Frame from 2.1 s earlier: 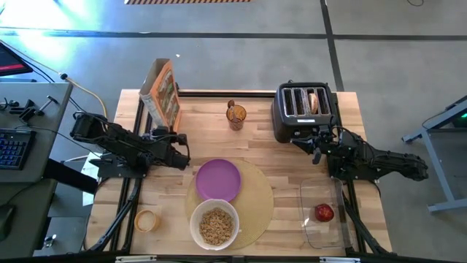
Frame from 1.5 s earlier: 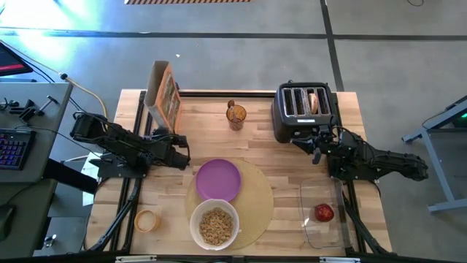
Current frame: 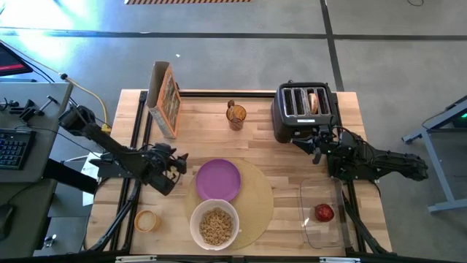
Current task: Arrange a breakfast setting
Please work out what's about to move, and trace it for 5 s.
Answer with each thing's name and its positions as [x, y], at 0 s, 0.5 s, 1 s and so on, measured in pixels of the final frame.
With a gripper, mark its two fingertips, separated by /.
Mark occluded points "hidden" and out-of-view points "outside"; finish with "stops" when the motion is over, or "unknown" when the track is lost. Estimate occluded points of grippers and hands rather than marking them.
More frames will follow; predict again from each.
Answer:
robot's left gripper: [177, 149]/[188, 154] [189, 152]/[198, 161] [201, 148]/[208, 159] [209, 139]/[215, 153] [211, 132]/[217, 144] stops
robot's right gripper: [293, 141]/[293, 141] [293, 141]/[293, 141] [293, 141]/[293, 141] [293, 140]/[293, 140] [293, 140]/[293, 140] [293, 140]/[293, 140] [293, 142]/[293, 138] [307, 119]/[310, 114] [313, 105]/[320, 102] [311, 98]/[319, 96] [310, 98]/[318, 98]

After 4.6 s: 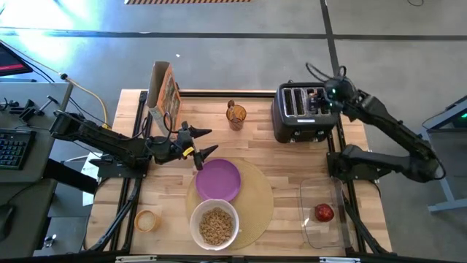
bagel half: [313, 103] [313, 103] [313, 103] [313, 103] [313, 96] [305, 101] [291, 115] [277, 129] [262, 145] [246, 155] [231, 161]
robot's right gripper: [313, 96]/[322, 95] [309, 99]/[317, 98] [310, 100]/[316, 99] [313, 98]/[314, 97] [317, 91]/[318, 91] [321, 83]/[322, 83] [307, 99]/[308, 98] [281, 124]/[281, 123] [269, 138]/[270, 137] [249, 148]/[250, 147] [236, 154]/[237, 153]

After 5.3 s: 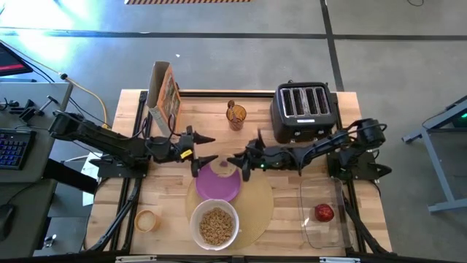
bagel half: [223, 164] [219, 168] [216, 167] [216, 167] [218, 168] [219, 169] [218, 170] [215, 172] [211, 174] [211, 176] [211, 178]
robot's left gripper: [216, 141]/[218, 155] [210, 149]/[211, 161] [211, 156]/[211, 167] [211, 160]/[211, 166] [211, 163]/[211, 165] [211, 164]/[211, 165] [211, 164]/[211, 164] [206, 168]/[206, 168] [204, 170]/[204, 170] stops

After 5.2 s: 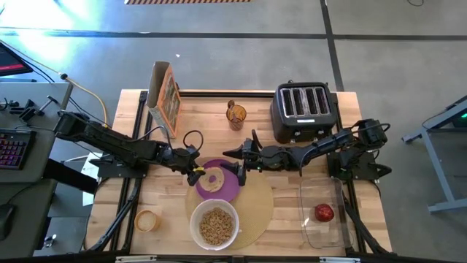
robot's left gripper: [203, 172]/[204, 174] [203, 170]/[205, 172] [204, 168]/[205, 171] [215, 166]/[215, 169] [214, 163]/[214, 166] stops
robot's right gripper: [220, 164]/[223, 155] [222, 165]/[224, 156] [238, 169]/[240, 161] [263, 179]/[266, 172] [285, 188]/[291, 183] [293, 190]/[300, 186] [296, 198]/[305, 192] [304, 210]/[313, 203] [318, 213]/[331, 209] [318, 216]/[332, 211] [319, 217]/[332, 213]

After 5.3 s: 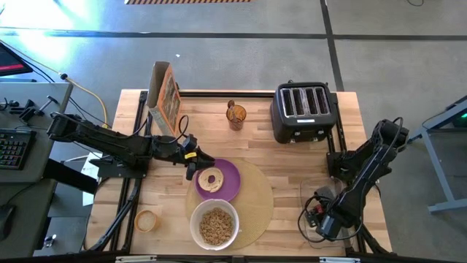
red apple: [324, 213] [324, 213] [323, 211] [322, 205] [316, 197] [296, 180] [272, 159] [253, 156] [237, 166] [232, 172] [231, 175]
robot's left gripper: [215, 161]/[215, 164] [215, 161]/[215, 164] [215, 161]/[215, 164] [215, 161]/[215, 164] [215, 161]/[215, 164] [215, 161]/[215, 164] [215, 161]/[215, 164] [215, 160]/[215, 163] [206, 160]/[205, 163] [201, 162]/[200, 165] [201, 162]/[200, 165]
robot's right gripper: [317, 217]/[331, 213] [318, 216]/[329, 213] [319, 214]/[329, 211] [319, 209]/[329, 206] [316, 199]/[324, 197] [298, 184]/[304, 180] [275, 166]/[280, 160] [255, 164]/[261, 155] [239, 174]/[243, 165] [233, 179]/[238, 170] [233, 184]/[237, 175]

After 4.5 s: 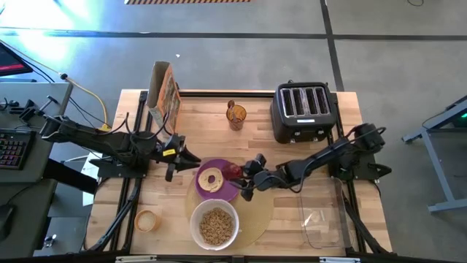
red apple: [232, 172] [231, 175] [231, 177] [231, 176] [231, 177] [231, 178] [231, 179] [231, 182] [229, 185] stops
robot's right gripper: [233, 179]/[238, 170] [233, 184]/[237, 175] [232, 182]/[236, 173] [231, 183]/[237, 172] [231, 185]/[237, 174] [231, 186]/[236, 174] [232, 183]/[239, 172] [232, 189]/[239, 180] [231, 194]/[237, 185] [227, 186]/[233, 176] [228, 185]/[231, 177]

